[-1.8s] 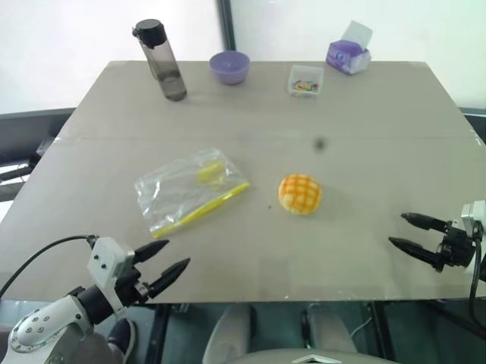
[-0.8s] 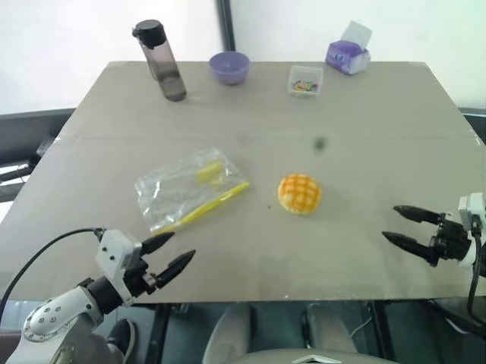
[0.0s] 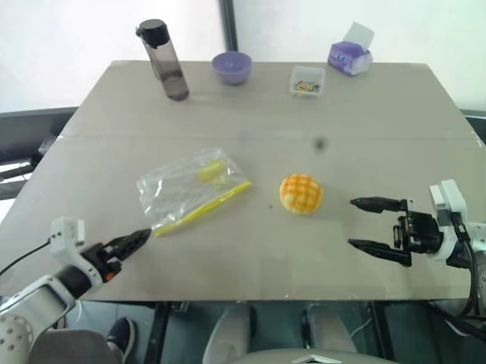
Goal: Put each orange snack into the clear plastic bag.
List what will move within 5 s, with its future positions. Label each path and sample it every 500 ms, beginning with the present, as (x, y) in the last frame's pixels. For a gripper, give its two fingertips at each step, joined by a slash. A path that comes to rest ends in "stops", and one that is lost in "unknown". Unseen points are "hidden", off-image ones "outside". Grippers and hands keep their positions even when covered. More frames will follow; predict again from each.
clear plastic bag with yellow zipper: (191, 190) (205, 184) (203, 184) (213, 182) (236, 179) (244, 168) (244, 164) (244, 165) (254, 149) (264, 141) (273, 133)
left gripper: (148, 230)/(151, 230) (176, 194)/(178, 197) (163, 183)/(165, 186) (179, 178)/(181, 180) (197, 188)/(200, 190) (219, 174)/(221, 177) (228, 167)/(231, 170) (222, 173)/(224, 176) (219, 166)/(222, 170) (240, 156)/(245, 162) (261, 146)/(267, 154)
right gripper: (350, 202)/(348, 240) (349, 202)/(344, 240) (348, 199)/(342, 236) (347, 197)/(339, 232) (339, 201)/(332, 236) (303, 177)/(292, 210) (272, 164)/(270, 194) (266, 157)/(272, 175) (274, 134)/(279, 142) (280, 126)/(283, 132) (285, 118)/(287, 123)

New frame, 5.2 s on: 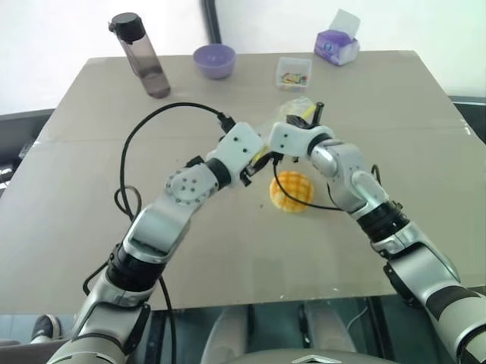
clear plastic bag with yellow zipper: (275, 131) (276, 129) (276, 133) (275, 138) (271, 137) (270, 136) (269, 136) (271, 138) (275, 144) (286, 145) (285, 147)
left gripper: (265, 144)/(272, 152) (264, 145)/(267, 149) (258, 146)/(260, 149) (246, 147)/(249, 150) (242, 154)/(245, 158) (240, 162)/(243, 165) (239, 163)/(241, 166) (240, 163)/(242, 166) (244, 163)/(246, 166) (253, 163)/(255, 166) (254, 163)/(257, 166)
right gripper: (286, 117)/(288, 121) (280, 113)/(282, 117) (281, 106)/(282, 111) (284, 117)/(285, 121) (284, 123)/(286, 126) (283, 123)/(284, 127) (281, 123)/(282, 127) (286, 123)/(287, 127) (301, 123)/(303, 127) (275, 150)/(273, 154) (274, 157)/(273, 160)

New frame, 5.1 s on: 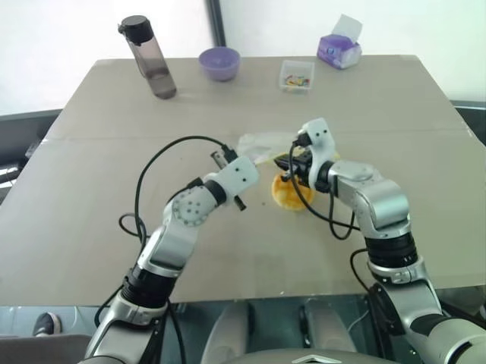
clear plastic bag with yellow zipper: (284, 148) (272, 146) (271, 142) (277, 133) (279, 140) (281, 141) (283, 142) (286, 143) (285, 144) (283, 153) (278, 157)
round orange bun: (292, 190) (292, 190) (289, 191) (289, 191) (293, 192) (294, 187) (297, 171) (299, 154) (296, 146) (289, 155) (281, 161)
left gripper: (254, 163)/(257, 166) (259, 163)/(261, 166) (256, 162)/(258, 165) (252, 157)/(255, 160) (251, 155)/(253, 158) (252, 157)/(255, 160) (261, 162)/(263, 165) (269, 167)/(271, 170) (275, 171)/(277, 174) (273, 170)/(275, 173) (257, 159)/(259, 162)
right gripper: (276, 158)/(274, 161) (279, 152)/(281, 157) (275, 131)/(268, 158) (279, 145)/(268, 182) (301, 182)/(286, 205) (303, 184)/(296, 195) (304, 168)/(298, 178) (306, 152)/(300, 161) (306, 141)/(297, 153) (315, 142)/(295, 167) (342, 162)/(330, 191)

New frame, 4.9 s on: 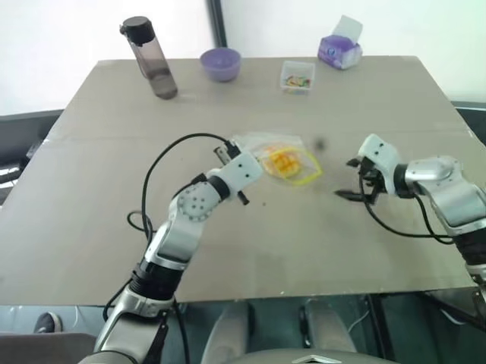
clear plastic bag with yellow zipper: (278, 157) (279, 157) (286, 146) (296, 127) (302, 140) (307, 147) (308, 150) (308, 152) (306, 152) (296, 152) (287, 151)
round orange bun: (281, 161) (282, 161) (287, 153) (292, 138) (290, 149) (291, 155) (291, 158) (291, 160) (291, 161) (288, 159) (285, 157)
left gripper: (257, 159)/(259, 162) (257, 160)/(259, 163) (255, 144)/(258, 147) (253, 116)/(255, 119) (258, 113)/(260, 117) (265, 119)/(267, 123) (265, 122)/(267, 126) (264, 123)/(267, 127) (262, 124)/(265, 128) (252, 125)/(254, 128) (242, 125)/(244, 129)
right gripper: (346, 163)/(334, 193) (324, 160)/(314, 182) (328, 139)/(322, 153) (342, 98)/(333, 115) (328, 104)/(318, 132) (291, 111)/(284, 140) (275, 109)/(269, 139) (275, 108)/(269, 138) (274, 111)/(269, 136) (280, 118)/(276, 135) (286, 124)/(284, 134)

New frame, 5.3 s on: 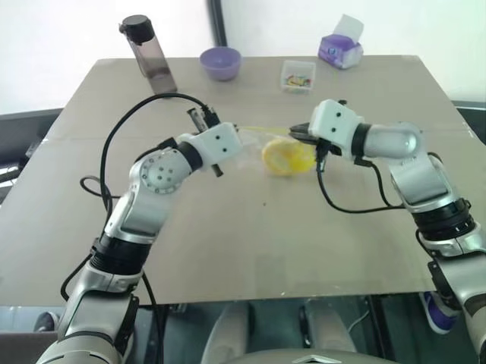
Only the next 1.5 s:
clear plastic bag with yellow zipper: (282, 151) (278, 149) (266, 109) (258, 156)
round orange bun: (283, 156) (279, 156) (260, 120) (254, 160)
left gripper: (236, 126)/(238, 129) (232, 125)/(234, 128) (227, 82)/(229, 85) (226, 161)/(229, 164)
right gripper: (290, 128)/(289, 133) (316, 123)/(315, 128) (323, 84)/(322, 88) (325, 154)/(324, 158)

